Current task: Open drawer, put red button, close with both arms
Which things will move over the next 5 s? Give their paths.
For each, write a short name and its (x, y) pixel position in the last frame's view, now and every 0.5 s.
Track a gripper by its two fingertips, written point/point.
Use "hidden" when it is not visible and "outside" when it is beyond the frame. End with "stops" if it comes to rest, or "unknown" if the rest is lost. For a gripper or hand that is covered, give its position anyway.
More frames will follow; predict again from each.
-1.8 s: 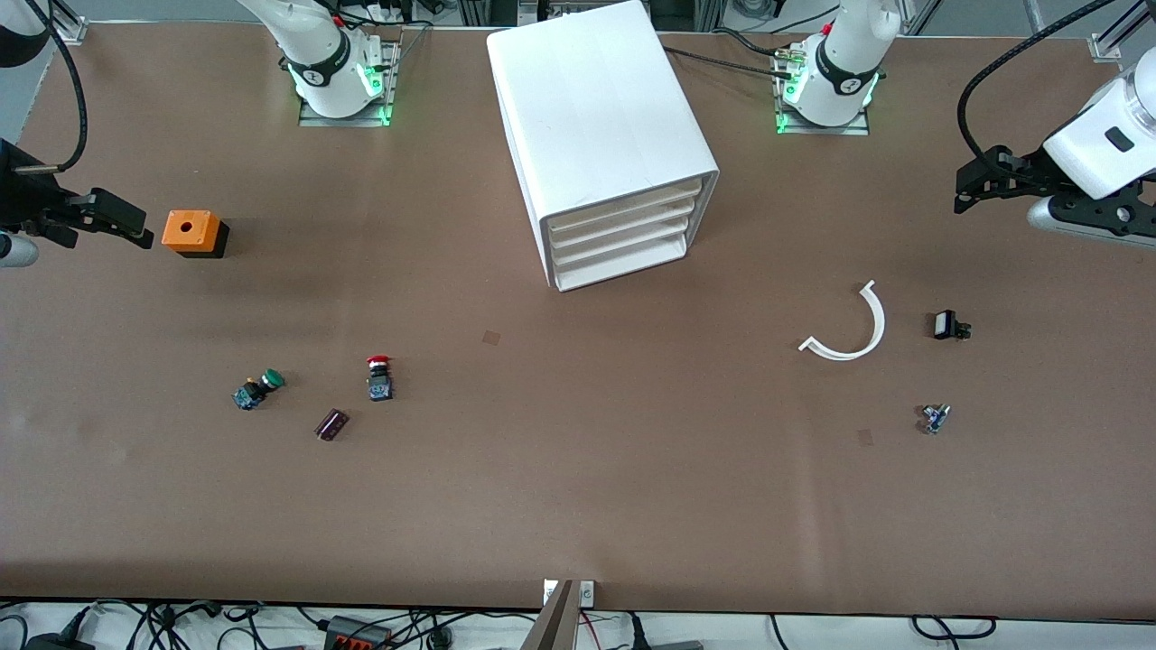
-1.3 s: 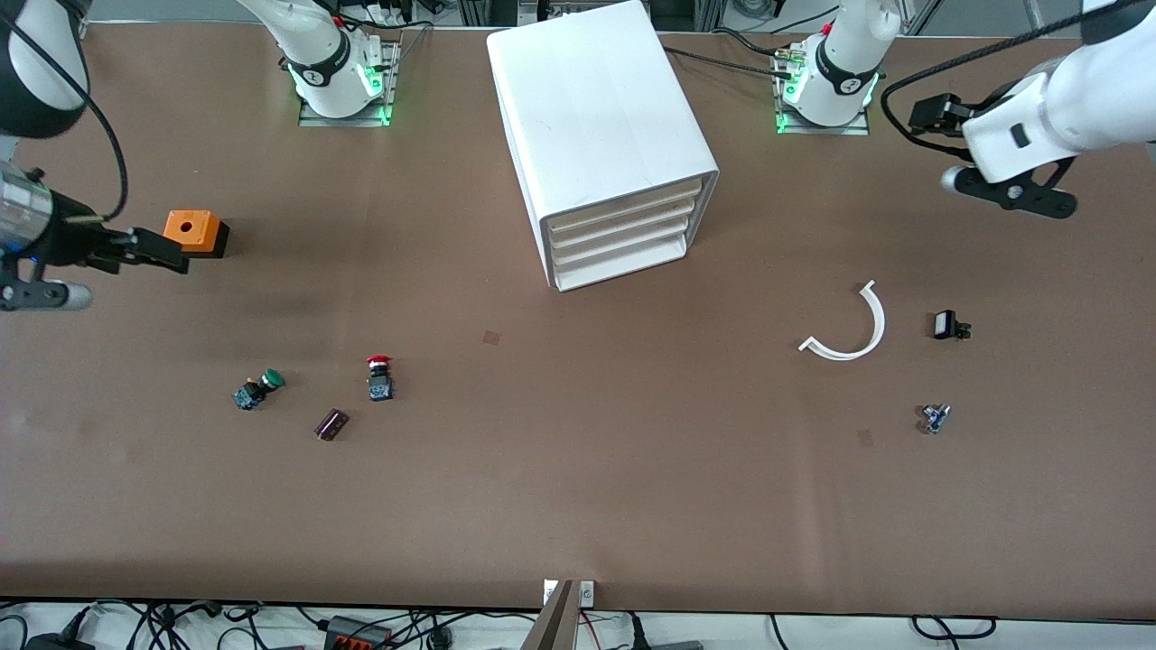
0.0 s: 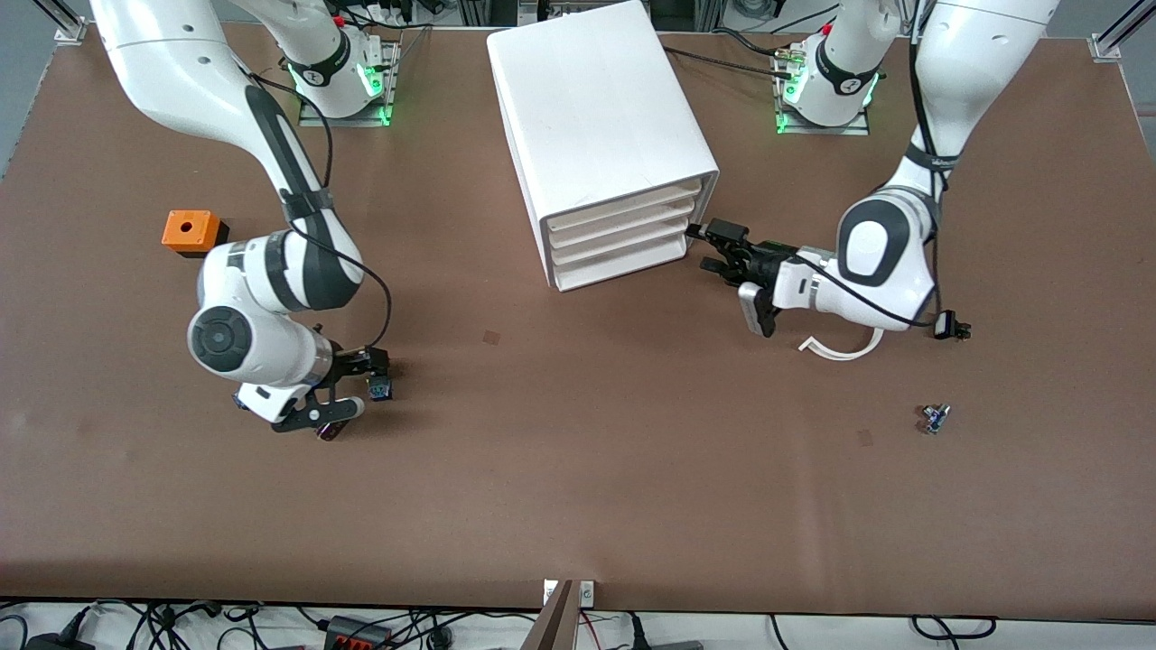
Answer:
red push button: (379, 377) (379, 377) (379, 377) (382, 377) (433, 374) (485, 371) (544, 351) (630, 280) (625, 267) hidden (623, 265)
white cabinet drawer: (605, 141) (605, 141) (605, 141) (605, 142) (612, 173) (620, 204) (625, 227) stops
robot's left gripper: (688, 232)/(701, 263) (675, 215)/(681, 246) (654, 211)/(655, 230) (648, 213)/(648, 217) (647, 221)/(647, 225) (660, 270)/(661, 273) (692, 295)/(696, 310) (762, 304)/(782, 315) (804, 317)/(842, 317) (824, 332)/(876, 333) (836, 352)/(888, 352)
robot's right gripper: (326, 379)/(376, 368) (349, 379)/(396, 367) (353, 376)/(399, 365) (365, 376)/(392, 369) (370, 388)/(387, 383) (415, 398)/(434, 390) (519, 351)/(537, 340) (609, 274)/(626, 265) (607, 263)/(625, 255) (606, 263)/(626, 254) (580, 278)/(634, 261)

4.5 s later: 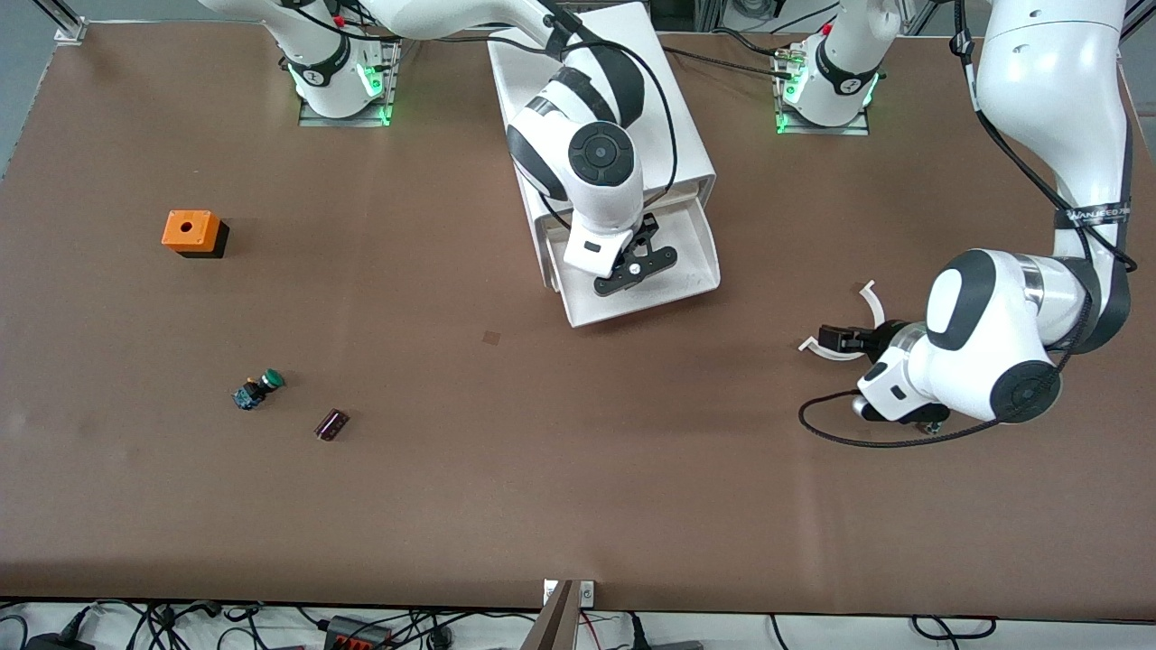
red push button: hidden (623, 265) (623, 265) (623, 265) (619, 255) (611, 227) hidden hidden hidden hidden hidden
white cabinet drawer: (625, 227) (625, 227) (625, 227) (625, 227) (621, 214) (612, 175) (607, 155) (604, 146) stops
robot's left gripper: (824, 332)/(876, 333) (836, 352)/(888, 352) (776, 362)/(828, 355) (669, 361)/(717, 351) (625, 319)/(671, 307) (609, 266)/(657, 258) (606, 244)/(653, 236) (605, 245)/(652, 236) (687, 294)/(741, 287) (815, 317)/(876, 318) (934, 243)/(1006, 253)
robot's right gripper: (606, 263)/(625, 254) (581, 278)/(634, 260) (449, 332)/(511, 326) (293, 349)/(358, 345) (198, 339)/(264, 340) (73, 303)/(143, 304) (60, 273)/(133, 274) (73, 251)/(146, 251) (84, 228)/(155, 228) stops

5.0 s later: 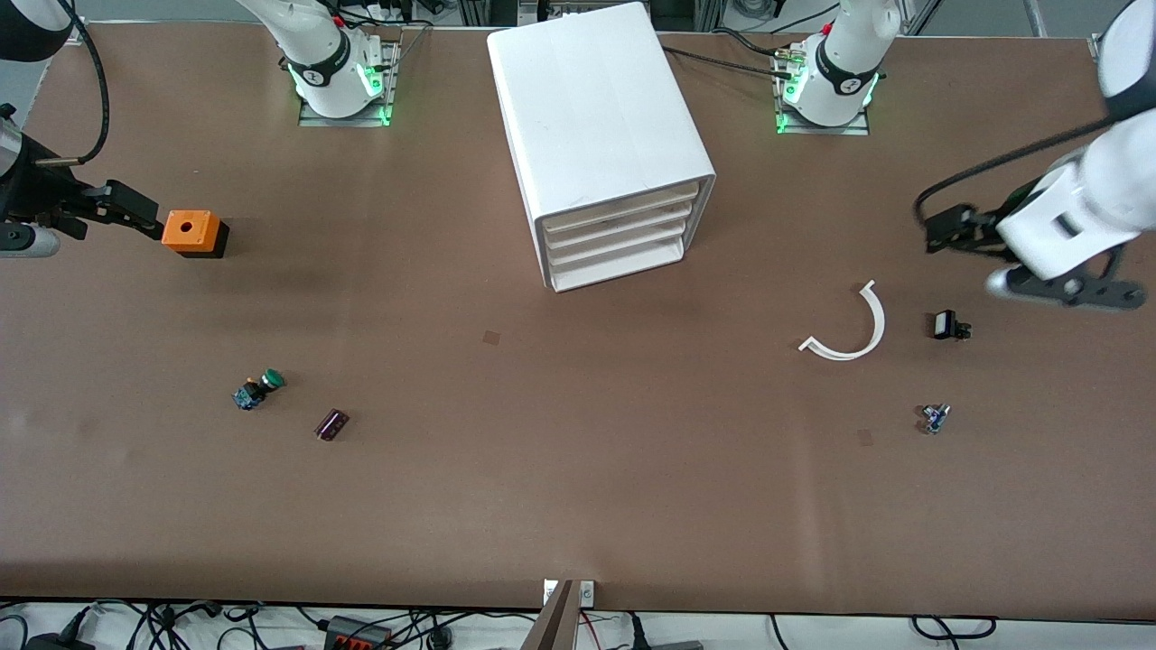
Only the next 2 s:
robot's left gripper: (931, 245)/(1003, 254) (963, 232)/(1038, 240) (972, 234)/(1046, 240) (960, 233)/(1034, 241) (958, 233)/(1032, 241)

